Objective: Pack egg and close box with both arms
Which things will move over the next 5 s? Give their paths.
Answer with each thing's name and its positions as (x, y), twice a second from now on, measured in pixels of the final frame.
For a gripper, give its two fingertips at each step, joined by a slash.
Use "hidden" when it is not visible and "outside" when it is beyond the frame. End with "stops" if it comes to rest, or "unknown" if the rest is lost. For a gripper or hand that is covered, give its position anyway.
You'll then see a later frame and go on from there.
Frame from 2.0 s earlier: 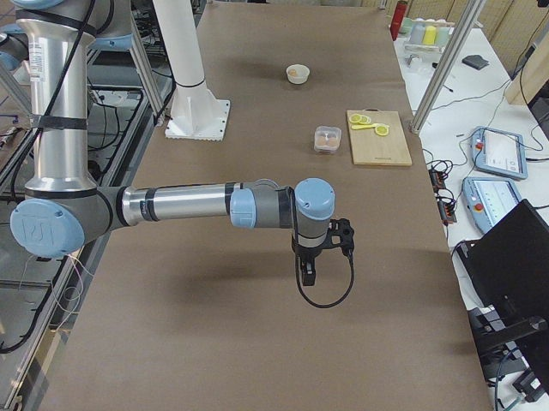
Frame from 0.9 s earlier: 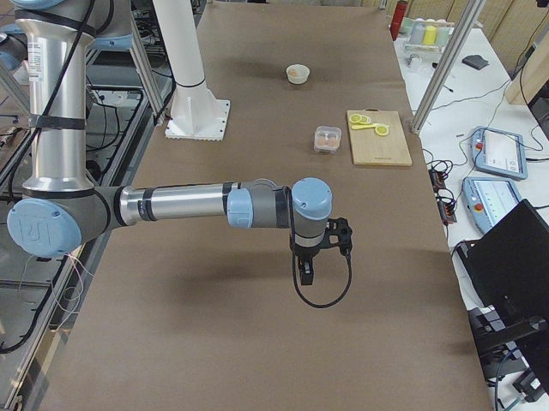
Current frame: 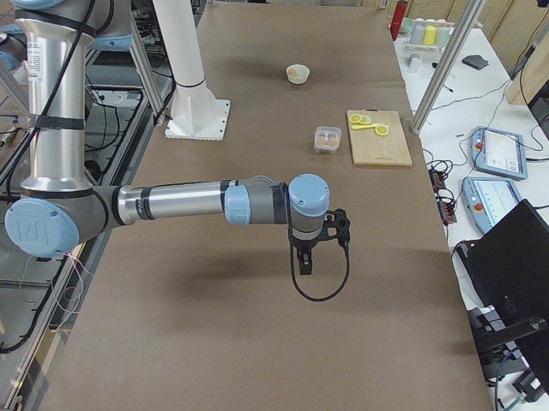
robot's left gripper: outside outside (318, 15)/(309, 19) (315, 52)/(302, 56) (314, 61)/(299, 64) (307, 68)/(293, 70) (304, 72)/(290, 73) (302, 74)/(288, 75) (301, 75)/(288, 76) (297, 75)/(289, 76) (297, 68)/(290, 69)
robot's right gripper: (300, 239)/(304, 269) (300, 231)/(303, 261) (303, 225)/(309, 254) stops

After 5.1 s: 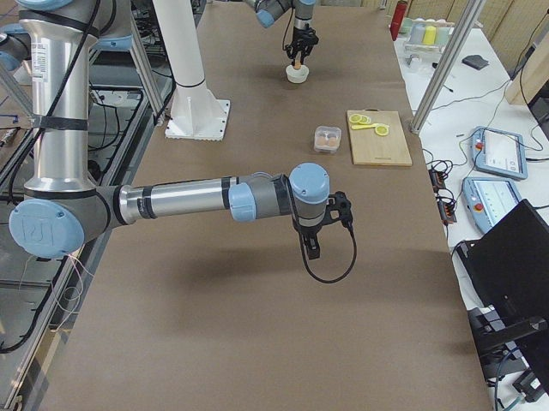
brown egg: (297, 66) (308, 79) (320, 92) (322, 104) (323, 115) (324, 123) (324, 126) (324, 128) (322, 131) stops
robot's left gripper: (300, 67)/(293, 68) (312, 74)/(305, 76) (323, 93)/(316, 95) (320, 113)/(312, 116) (325, 120)/(317, 124) (327, 123)/(319, 127) (326, 125)/(319, 129) (327, 126)/(319, 130) (325, 129)/(318, 133) (327, 127)/(317, 133) (330, 122)/(317, 131)

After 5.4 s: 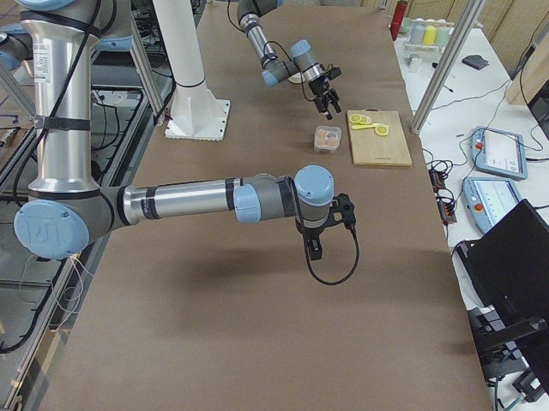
robot's left gripper: (339, 114)/(330, 121) (345, 74)/(343, 80) (347, 37)/(345, 42) (341, 13)/(341, 17) (338, 3)/(338, 7) (337, 1)/(336, 5) (337, 1)/(336, 5) outside/(335, 3) outside/(325, 3) outside/(316, 5) outside/(312, 1)
robot's right gripper: (306, 225)/(313, 254) (320, 209)/(325, 236) (331, 173)/(334, 194) (322, 160)/(323, 168) (322, 156)/(322, 156) (326, 138)/(326, 138) (329, 125)/(329, 125) (344, 148)/(344, 148) (334, 205)/(334, 213) (313, 244)/(318, 271) (304, 253)/(309, 281)

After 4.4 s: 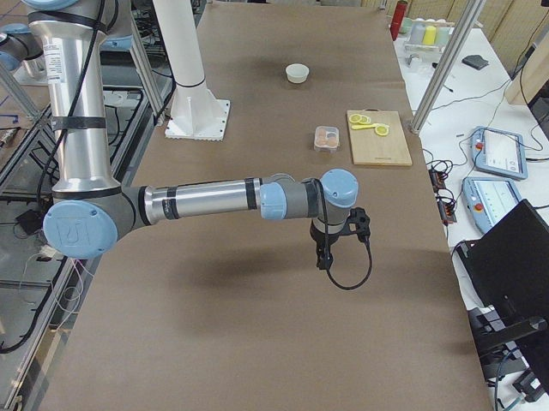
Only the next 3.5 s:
robot's left gripper: outside/(316, 5) outside/(312, 2) outside stops
robot's right gripper: (316, 242)/(320, 265) (304, 252)/(310, 281) (302, 255)/(308, 284) (302, 259)/(306, 288) (304, 259)/(308, 288) (304, 258)/(309, 287) (307, 255)/(312, 284) (309, 255)/(314, 284)

